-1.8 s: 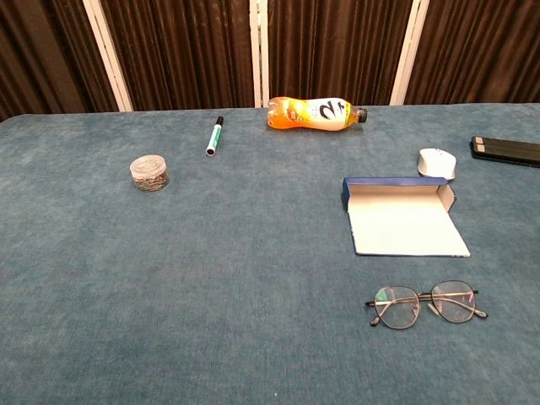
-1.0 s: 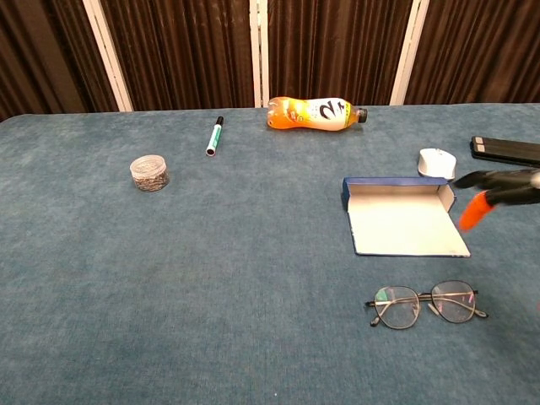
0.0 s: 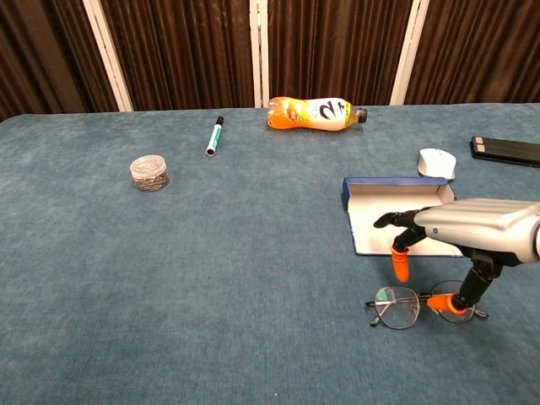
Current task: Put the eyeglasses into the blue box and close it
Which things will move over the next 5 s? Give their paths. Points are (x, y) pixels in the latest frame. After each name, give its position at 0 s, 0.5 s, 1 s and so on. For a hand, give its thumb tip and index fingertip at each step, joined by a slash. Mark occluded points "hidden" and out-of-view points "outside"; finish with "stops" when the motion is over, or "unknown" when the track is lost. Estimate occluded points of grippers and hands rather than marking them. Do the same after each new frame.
wire-frame eyeglasses: (426, 305) (426, 305) (429, 307) (428, 295) (413, 246) (404, 211) (402, 203) (402, 204) (402, 203) (403, 198) (404, 197)
right robot hand: (429, 302)/(404, 280) (433, 304)/(416, 289) (430, 305)/(424, 295) (425, 292)/(424, 286) (413, 242)/(413, 237) (404, 207)/(404, 202) (404, 203)/(395, 186) (402, 207)/(375, 158) (398, 208)/(365, 146) (401, 202)/(371, 143) (407, 200)/(371, 137)

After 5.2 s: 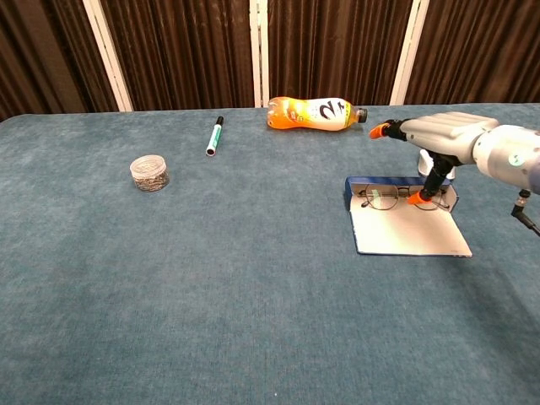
wire-frame eyeglasses: (404, 197) (404, 197) (404, 197) (403, 197) (400, 195) (400, 194) (395, 189) (395, 190) (405, 233) (406, 256) hidden
blue glasses box: (407, 215) (407, 215) (407, 215) (406, 215) (403, 212) (403, 209) (399, 195) (398, 195) (409, 234) (410, 254) (408, 257)
right robot hand: (408, 201)/(370, 136) (423, 244)/(369, 172) (420, 255)/(366, 186) (420, 259)/(369, 193) (418, 258)/(374, 200) (417, 251)/(384, 209) (408, 222)/(387, 208) (408, 214)/(396, 204) (436, 230)/(419, 218) (432, 240)/(412, 229) (423, 240)/(401, 231)

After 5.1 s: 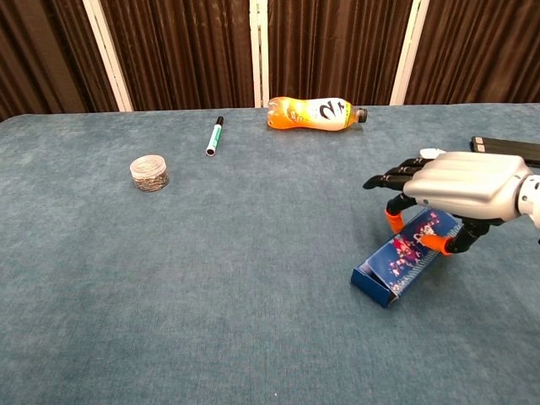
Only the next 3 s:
right robot hand: (421, 240)/(398, 231) (444, 257)/(366, 196) (460, 275)/(380, 224) (434, 279)/(374, 242) (436, 278)/(362, 228) outside outside

